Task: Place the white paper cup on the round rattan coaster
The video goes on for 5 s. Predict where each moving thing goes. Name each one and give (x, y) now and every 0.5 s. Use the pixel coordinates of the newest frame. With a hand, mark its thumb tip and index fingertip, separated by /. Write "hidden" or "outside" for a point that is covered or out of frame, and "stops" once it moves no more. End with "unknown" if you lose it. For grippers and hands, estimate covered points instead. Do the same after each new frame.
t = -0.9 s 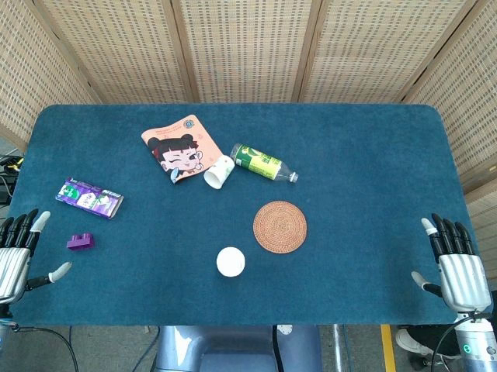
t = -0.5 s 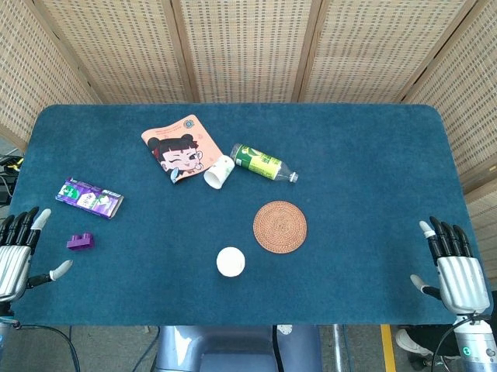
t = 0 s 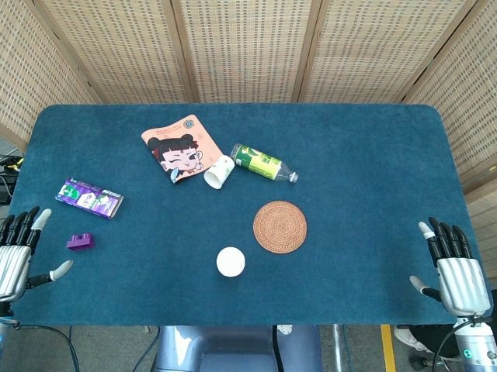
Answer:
white paper cup: (231, 261) (231, 261) (231, 261) (231, 261) (231, 261) (231, 261) (231, 261) (231, 262) (233, 267) (240, 260) (269, 236)
right robot hand: (412, 277)/(420, 224) (407, 278)/(414, 226) (352, 278)/(346, 231) (299, 278)/(284, 236) (263, 280)/(243, 240) (248, 284)/(227, 246) (238, 285)/(218, 247) (240, 283)/(221, 248) (242, 283)/(225, 251) (249, 274)/(230, 241) (275, 250)/(261, 217)

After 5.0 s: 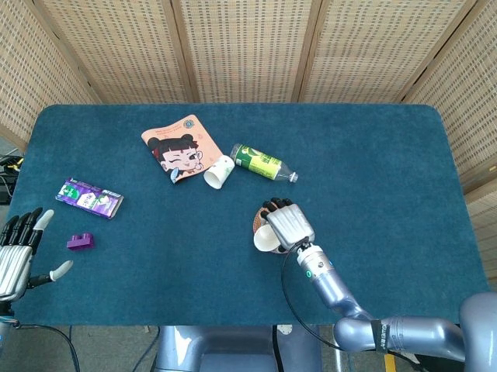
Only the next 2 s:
white paper cup: (269, 236) (289, 226) (290, 219) stops
right robot hand: (275, 250)/(261, 217) (297, 242)/(284, 209) (293, 237)/(278, 194) (324, 230)/(312, 181) (358, 251)/(352, 199)

